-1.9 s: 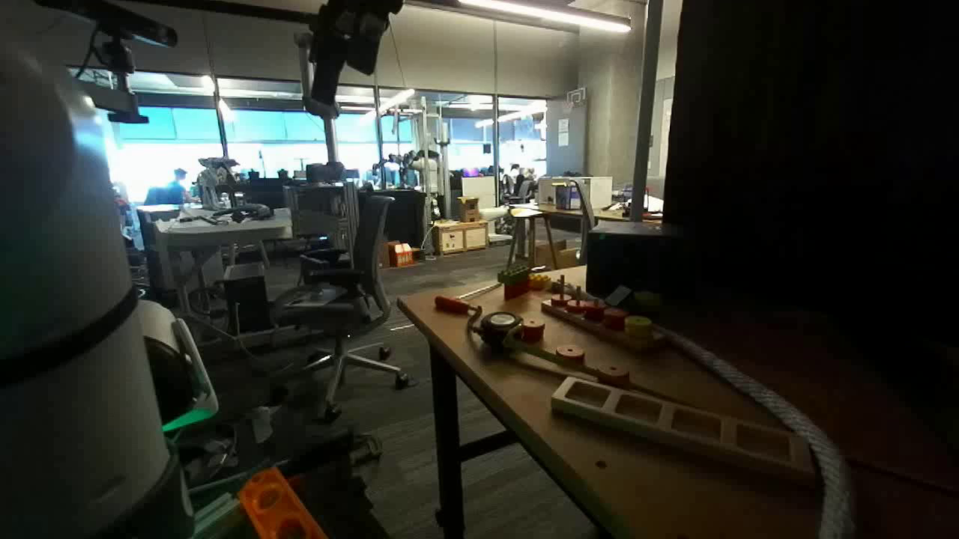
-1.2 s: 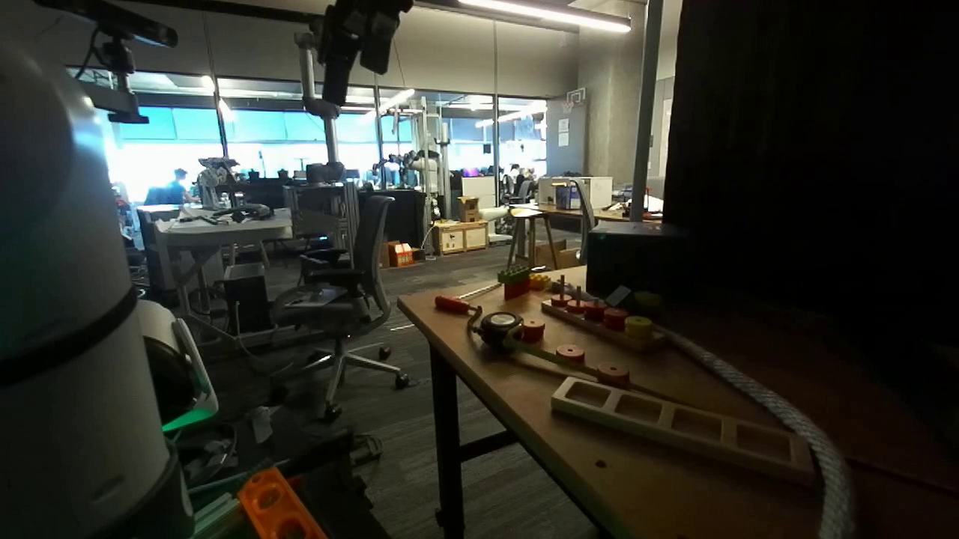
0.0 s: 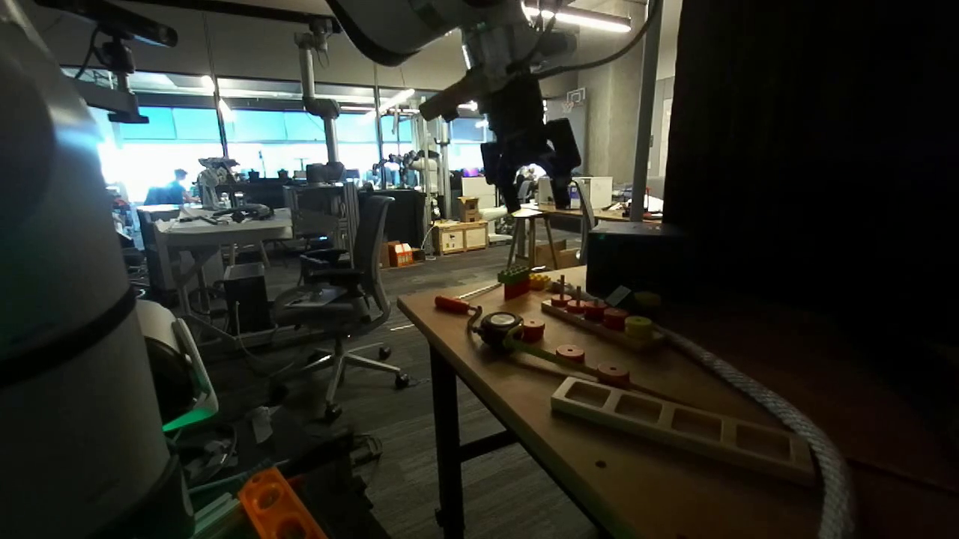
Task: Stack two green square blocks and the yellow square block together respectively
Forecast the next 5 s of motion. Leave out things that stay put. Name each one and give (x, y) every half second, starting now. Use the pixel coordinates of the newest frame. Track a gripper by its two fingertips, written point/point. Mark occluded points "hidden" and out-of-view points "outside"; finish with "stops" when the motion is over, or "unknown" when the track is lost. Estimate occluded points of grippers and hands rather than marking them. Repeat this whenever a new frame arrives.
grey-green square block: (619, 299) (619, 299) (619, 299) (619, 299) (619, 299) (619, 299) (619, 299) (619, 299) (622, 296) (634, 277) (655, 276)
black two-finger gripper: (512, 211)/(565, 207) (540, 233)/(590, 231) (567, 255)/(614, 256) (598, 289)/(639, 286) (608, 306)/(649, 303) (608, 307)/(649, 304) (606, 305)/(645, 304) (606, 302)/(636, 304) (610, 296)/(635, 299) (622, 276)/(648, 279) (643, 271)/(669, 276)

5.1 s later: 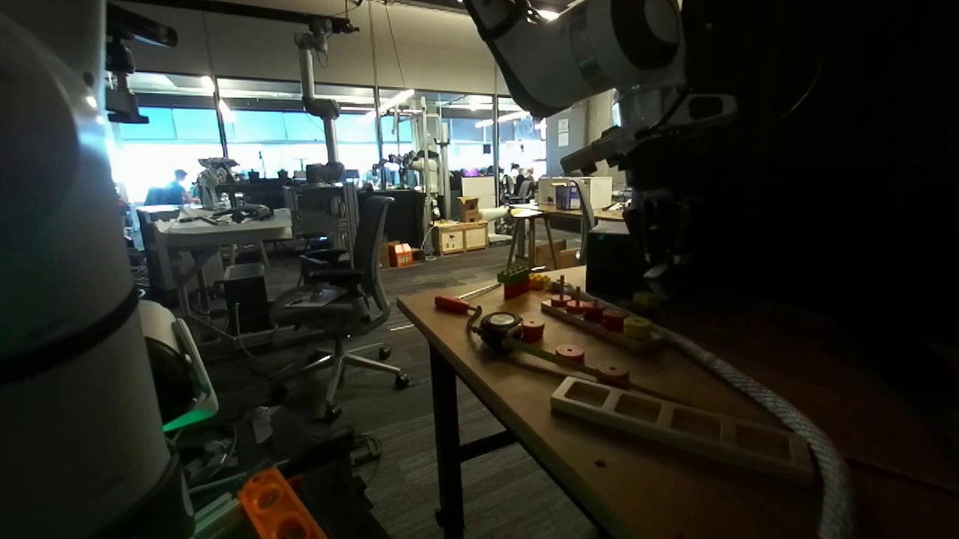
grey-green square block: (658, 277) (661, 309) (665, 346) (667, 365) stops
black two-finger gripper: (646, 271)/(671, 277) (650, 302)/(676, 308) (654, 337)/(678, 345) (656, 356)/(681, 365) (656, 355)/(685, 367) (642, 342)/(688, 365) (604, 285)/(659, 299) (587, 278)/(639, 285) (599, 289)/(647, 299) (611, 300)/(655, 312) (621, 304)/(665, 313)

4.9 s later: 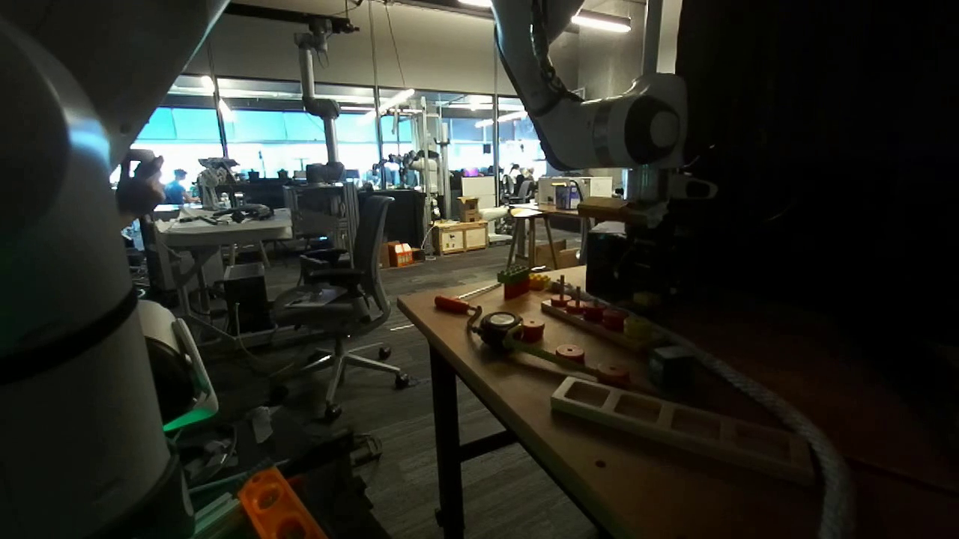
green square block: (640, 313) (640, 313) (641, 313) (642, 313) (646, 307) (657, 276) (663, 253) (656, 257) (651, 275) (648, 298) (646, 325)
yellow square block: (647, 302) (647, 302) (649, 302) (651, 302) (655, 295) (666, 263) (672, 238) (667, 239) (663, 257) (660, 280) (658, 306)
black two-finger gripper: (620, 304)/(664, 313) (629, 305)/(669, 313) (633, 305)/(668, 311) (638, 304)/(666, 309) (643, 297)/(668, 301) (654, 264)/(679, 269) (659, 240)/(686, 244) (655, 240)/(681, 244) (651, 257)/(677, 263) (648, 280)/(674, 287) (646, 306)/(672, 314)

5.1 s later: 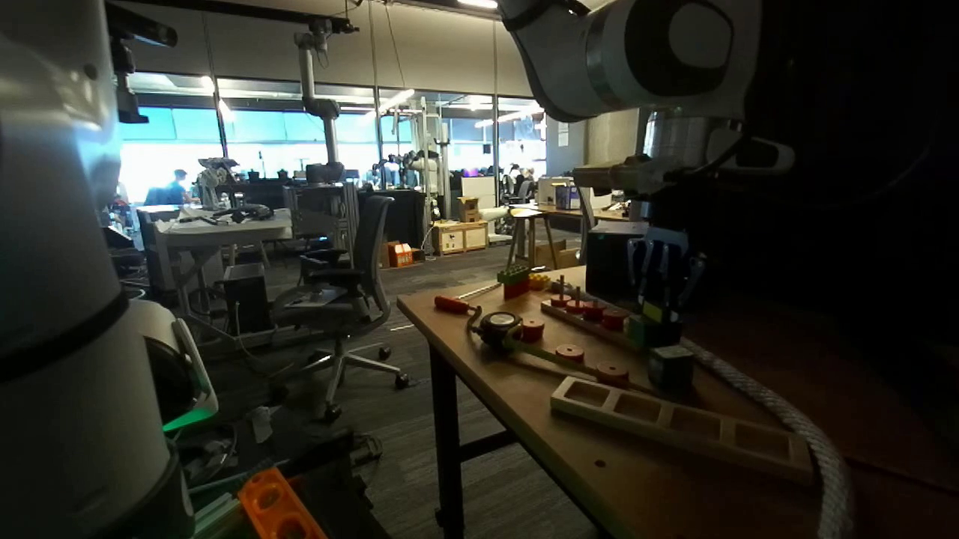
green square block: (646, 332) (660, 342) (667, 342) (671, 342) stops
yellow square block: (658, 313) (666, 326) (675, 323) (682, 323) (685, 323) (689, 325) (699, 356) (704, 374) stops
black two-finger gripper: (646, 313)/(671, 322) (654, 324)/(680, 335) (663, 323)/(689, 332) (669, 322)/(696, 332) (671, 322)/(698, 332) (668, 323)/(706, 336) (660, 321)/(716, 346) (658, 316)/(723, 347) (670, 280)/(743, 307) (727, 247)/(805, 271) (771, 244)/(846, 270)

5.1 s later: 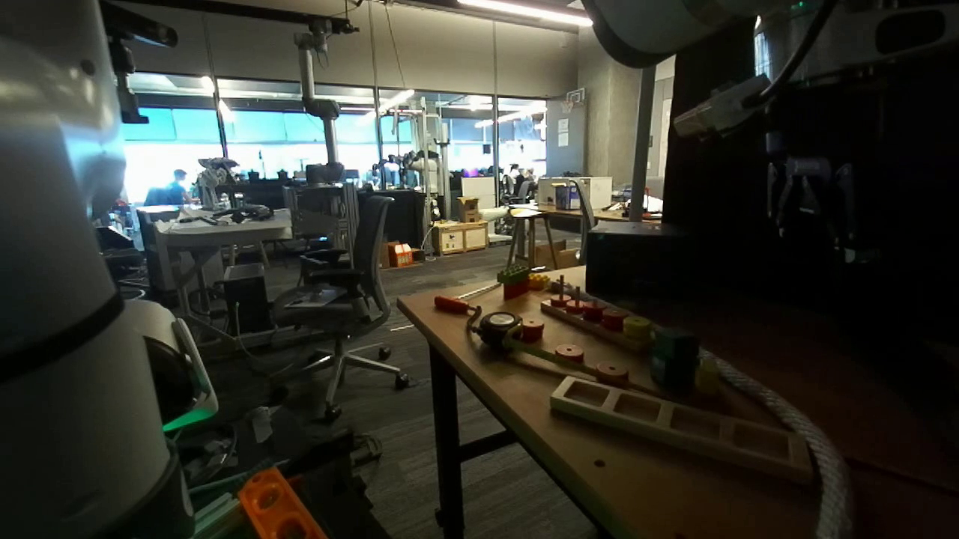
black two-finger gripper: (776, 246)/(850, 273) (753, 251)/(788, 289) (736, 264)/(746, 290) (733, 293)/(744, 322) (719, 333)/(730, 367) (710, 351)/(723, 387) (703, 356)/(716, 390) (696, 360)/(708, 394) (695, 362)/(707, 394) (699, 365)/(708, 388) (704, 367)/(712, 383)

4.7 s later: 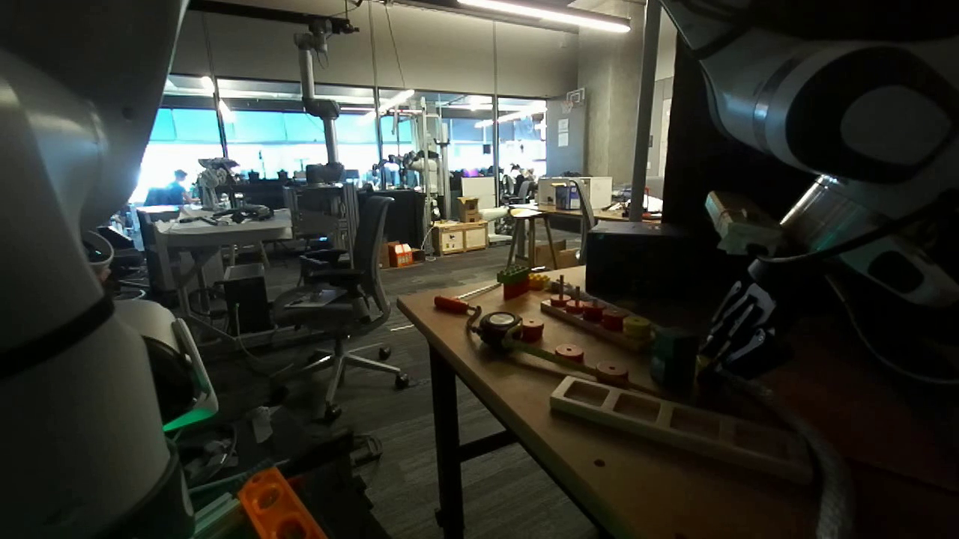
yellow square block: (707, 371) (711, 370) (729, 368) (735, 357) (721, 338) (707, 319) (694, 303) (681, 306) (668, 309) stops
black two-finger gripper: (701, 367)/(709, 383) (707, 367)/(714, 382) (725, 367)/(734, 380) (730, 355)/(739, 370) (717, 337)/(726, 350) (703, 318)/(713, 330) (689, 303)/(699, 313) (676, 306)/(686, 317) (662, 309)/(673, 321) stops

